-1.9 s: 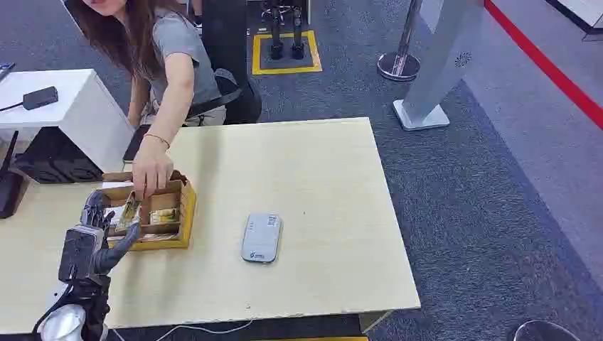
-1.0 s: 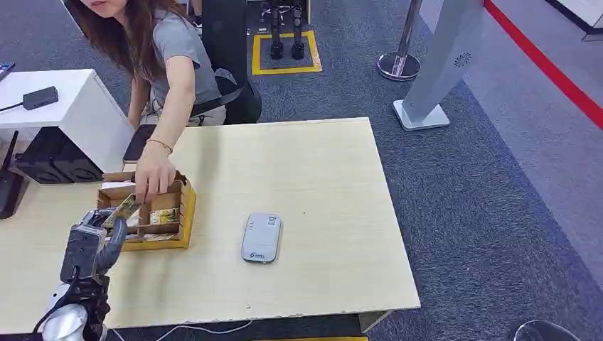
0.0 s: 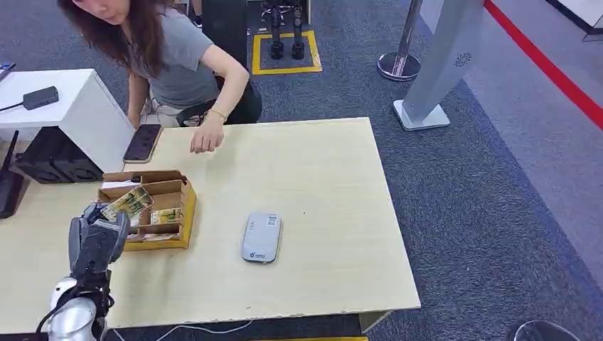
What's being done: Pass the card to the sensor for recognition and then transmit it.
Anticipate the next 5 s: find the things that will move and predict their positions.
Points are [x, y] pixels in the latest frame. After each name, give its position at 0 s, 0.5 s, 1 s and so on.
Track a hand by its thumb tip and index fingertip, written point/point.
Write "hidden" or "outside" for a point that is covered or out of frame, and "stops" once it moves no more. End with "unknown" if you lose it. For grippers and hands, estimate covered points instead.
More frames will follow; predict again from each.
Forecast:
yellow printed card: [127, 204] [168, 176] [215, 168] [223, 186] [229, 203] [229, 213] [236, 222] [245, 230] [254, 238] [242, 229] [154, 160]
robot hand: [122, 212]/[109, 208] [162, 183]/[154, 175] [207, 174]/[202, 168] [222, 189]/[220, 182] [234, 204]/[234, 197] [236, 215]/[238, 208] [238, 223]/[240, 216] [243, 232]/[245, 225] [247, 240]/[250, 233] [236, 232]/[238, 224] [146, 170]/[148, 161]
human hand on the right: [195, 147]/[192, 152] [214, 154]/[213, 159] [213, 154]/[213, 159] [212, 154]/[213, 160] [212, 154]/[213, 160] [212, 154]/[213, 160] [212, 154]/[213, 160] [212, 154]/[213, 160] [212, 154]/[213, 160] [212, 154]/[213, 160] [187, 122]/[193, 148]
human hand on the left: [138, 125]/[133, 130] [137, 125]/[133, 130] [134, 116]/[131, 120] [122, 72]/[124, 71] [112, 37]/[118, 32] [111, 41]/[115, 35] [114, 40]/[116, 33] [115, 41]/[117, 35] [116, 42]/[118, 37] [115, 41]/[117, 36] [117, 69]/[128, 58]

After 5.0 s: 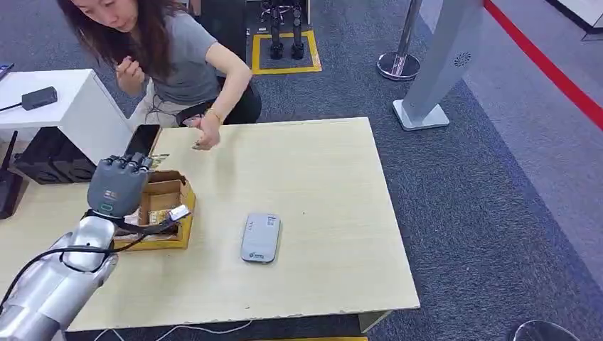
yellow printed card: [154, 160] [153, 152] [152, 144] [164, 141] [176, 140] stops
robot hand: [146, 170]/[148, 161] [132, 173]/[138, 149] [118, 176]/[128, 137] [126, 191]/[140, 149] [137, 207]/[154, 166] [141, 242]/[161, 198] [130, 255]/[150, 205] [115, 255]/[130, 203] [101, 254]/[108, 198] [88, 242]/[85, 187] [75, 231]/[61, 175]
human hand on the right: [187, 122]/[193, 148] [175, 126]/[180, 143] [163, 130]/[167, 138] [155, 127]/[152, 139] [147, 123]/[140, 142] [146, 123]/[136, 142] [148, 128]/[141, 149] [160, 139]/[156, 160] [170, 149]/[169, 169] stops
human hand on the left: [117, 69]/[128, 58] [134, 91]/[138, 88] [152, 114]/[148, 117] [155, 117]/[149, 123] [155, 116]/[149, 122] [155, 115]/[148, 123] [157, 117]/[150, 123] stops

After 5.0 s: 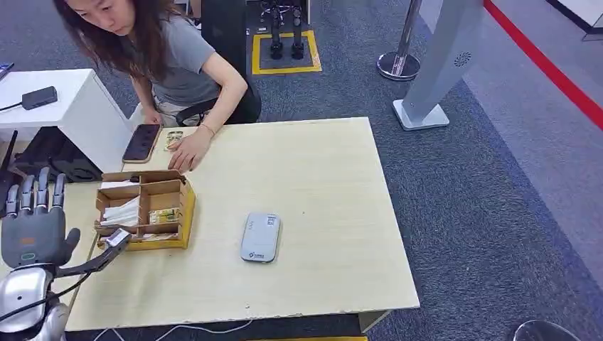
robot hand: [75, 231]/[61, 175] [91, 235]/[78, 179] [106, 257]/[95, 203] [105, 248]/[91, 194] [100, 235]/[84, 180] [100, 234]/[85, 180] [114, 260]/[102, 208] [120, 265]/[107, 213] [109, 239]/[92, 186] [109, 238]/[91, 184] [111, 244]/[96, 191]
human hand on the right: [170, 149]/[169, 169] [170, 149]/[169, 169] [169, 148]/[167, 167] [156, 132]/[147, 151] [147, 119]/[135, 139] stops

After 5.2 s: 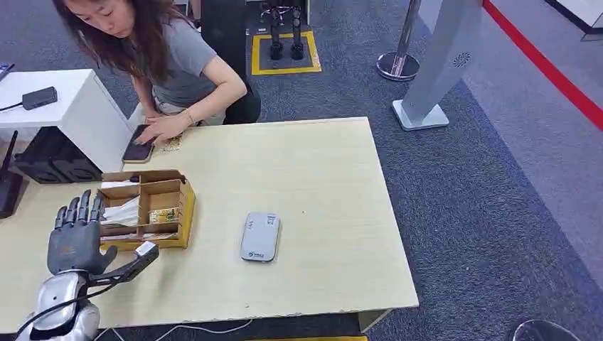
robot hand: [113, 248]/[99, 196] [112, 240]/[96, 187] [111, 235]/[94, 182] [110, 229]/[94, 179] [110, 227]/[95, 180] [120, 239]/[101, 200] [122, 239]/[111, 211] [132, 257]/[123, 224] [127, 250]/[115, 211] [125, 244]/[109, 192] [123, 239]/[108, 188]
human hand on the right: [146, 121]/[134, 142] [143, 119]/[126, 139] [144, 121]/[130, 141] [148, 126]/[140, 144] [154, 131]/[153, 144] [152, 131]/[148, 148] [148, 123]/[140, 146] [138, 130]/[124, 147] [145, 127]/[139, 142] [171, 156]/[173, 173] [186, 177]/[192, 196]

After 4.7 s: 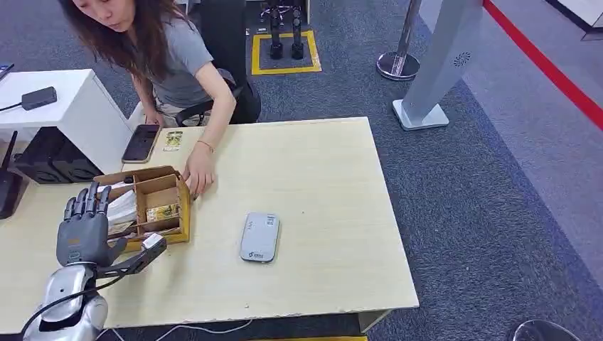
white card: [117, 223] [117, 225] [117, 226] [117, 226] [115, 226] [115, 231] [101, 215] [89, 195] [85, 176] [82, 156] [92, 158]
robot hand: [123, 240]/[107, 187] [123, 238]/[108, 189] [123, 235]/[109, 191] [124, 234]/[110, 193] [123, 234]/[117, 219] [126, 235]/[120, 229] [111, 220]/[107, 212] [96, 201]/[94, 191] [90, 182]/[87, 172] [83, 163]/[80, 154] [96, 169]/[83, 130]
human hand on the right: [185, 175]/[191, 195] [187, 178]/[193, 197] [190, 178]/[195, 195] [195, 169]/[200, 183] [196, 167]/[200, 178] [190, 171]/[197, 182] [190, 171]/[197, 183] [175, 167]/[181, 178] [135, 156]/[139, 165] [96, 144]/[97, 152] [96, 151]/[94, 161]

